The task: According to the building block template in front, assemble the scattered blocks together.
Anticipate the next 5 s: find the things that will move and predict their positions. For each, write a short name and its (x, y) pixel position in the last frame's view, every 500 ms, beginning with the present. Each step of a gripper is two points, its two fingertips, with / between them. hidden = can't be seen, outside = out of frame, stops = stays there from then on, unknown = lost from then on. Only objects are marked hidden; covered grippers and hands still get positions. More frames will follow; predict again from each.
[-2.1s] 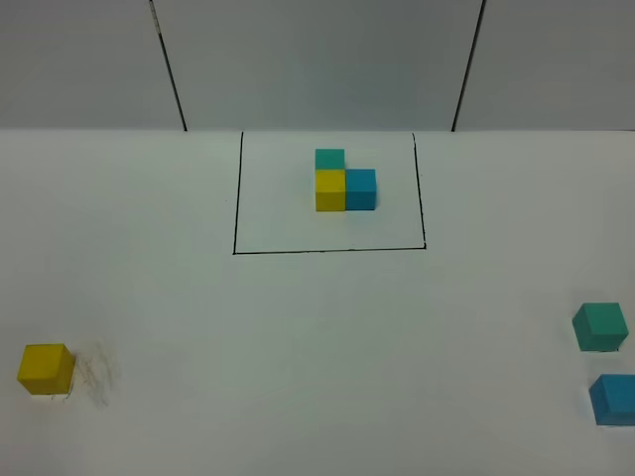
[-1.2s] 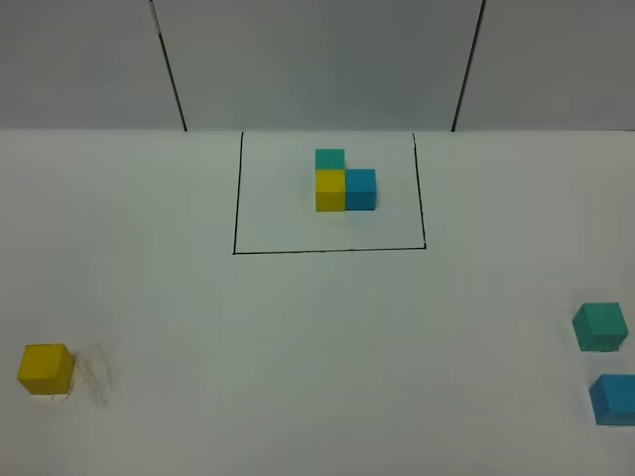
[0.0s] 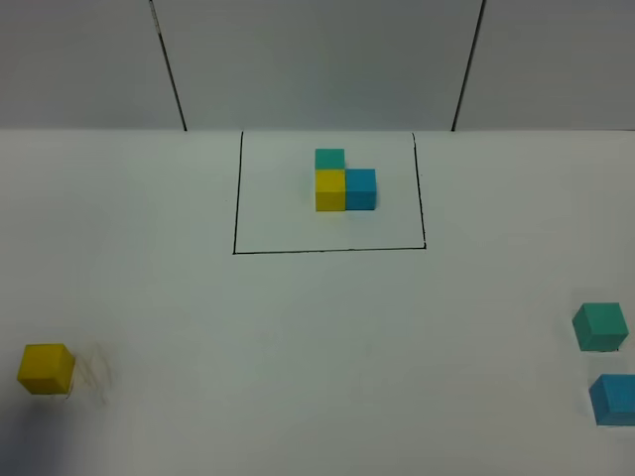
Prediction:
yellow cube: (46, 369) (46, 369) (46, 369) (46, 369) (44, 369) (42, 368) (134, 351) (297, 344) (309, 379) stops
left gripper: outside (9, 341)/(0, 348) (35, 354)/(0, 362) (62, 368)/(0, 376) (67, 374)/(7, 380) (61, 375)/(18, 379) (145, 353)/(117, 366) (296, 337)/(295, 366) (309, 370)/(306, 400) (310, 366)/(307, 398) (306, 328)/(292, 372)

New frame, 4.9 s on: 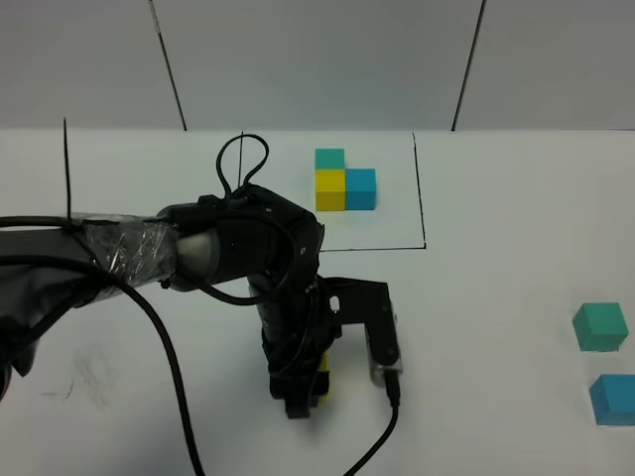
left gripper: (314, 355)/(309, 404) (280, 243)/(239, 273) outside outside outside outside outside outside outside outside outside

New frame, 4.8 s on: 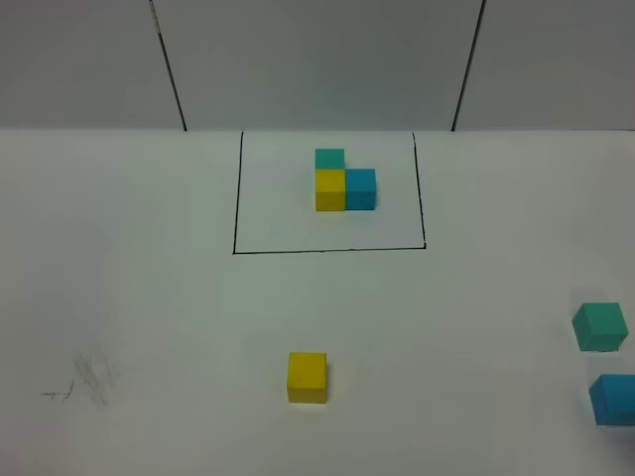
blue cube: (617, 400) (617, 400) (617, 400) (617, 400) (617, 400) (623, 386) (594, 365) (504, 359) (413, 354) (368, 357) (357, 366)
right gripper: outside (607, 391)/(633, 389) (597, 396)/(633, 394) (585, 404)/(633, 401) (590, 408)/(633, 405) (600, 397)/(633, 394) (576, 378)/(598, 370) (493, 376)/(506, 358) (409, 374)/(414, 347) (367, 378)/(368, 348) (356, 385)/(357, 356)

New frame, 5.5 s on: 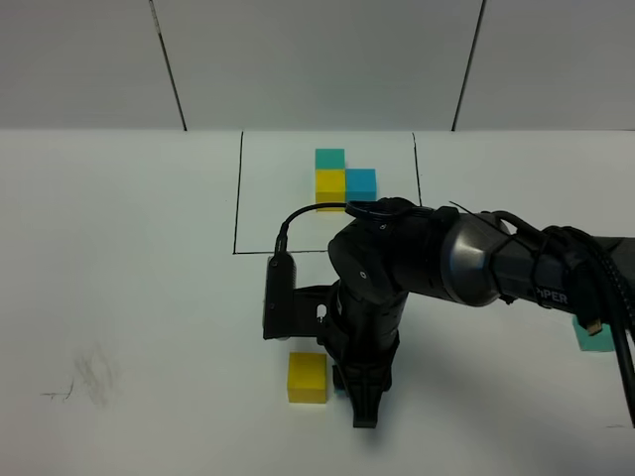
blue cube: (354, 372) (349, 376) (347, 380) (344, 379) stops
green cube: (600, 327) (600, 327) (600, 327) (600, 327) (600, 327) (600, 327) (600, 327) (600, 327) (600, 327) (589, 314) (575, 298)
right gripper: (353, 392)/(354, 362) (349, 396)/(349, 366) (347, 400)/(347, 370) (356, 366)/(371, 356) (364, 332)/(395, 343) (441, 309)/(483, 319) (564, 292)/(614, 289) (561, 314)/(633, 309) (561, 328)/(630, 324) (559, 319)/(615, 315) (555, 306)/(599, 301)

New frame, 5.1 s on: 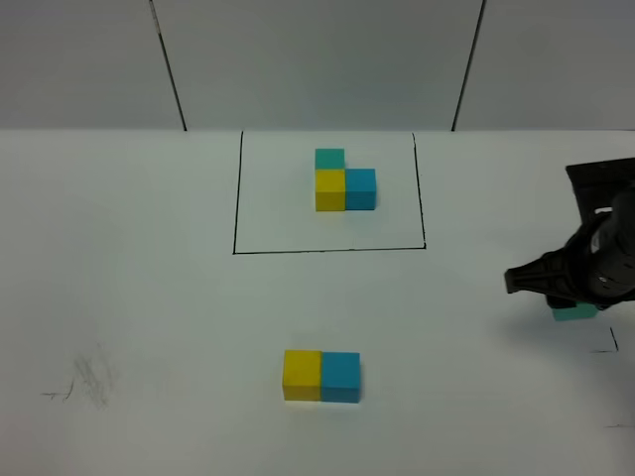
green cube: (573, 296) (424, 271) (330, 278) (312, 305) (311, 311) (306, 323) (304, 332) (302, 340) (299, 345) stops
right gripper: (555, 303)/(596, 298) (403, 276)/(446, 270) (308, 281)/(352, 277) (291, 307)/(334, 307) (289, 315)/(332, 312) (284, 326)/(326, 323) (282, 335)/(326, 332) (280, 344)/(324, 341) (278, 349)/(321, 347) stops

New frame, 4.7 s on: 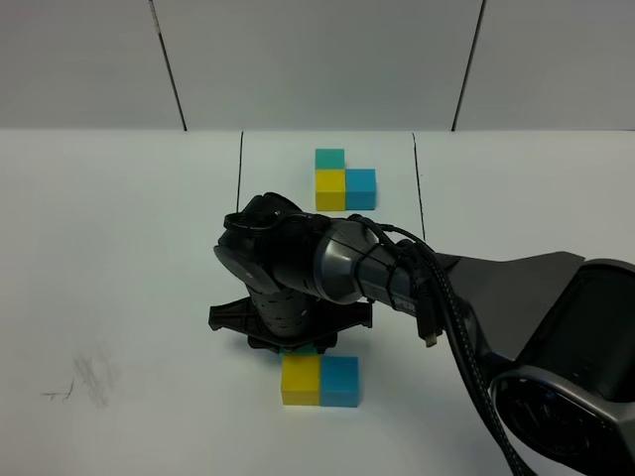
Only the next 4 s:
right gripper: (278, 350)/(321, 349) (277, 352)/(321, 351) (276, 353)/(322, 351) (270, 345)/(333, 337) (299, 260)/(393, 252) (502, 64)/(552, 98) outside outside outside

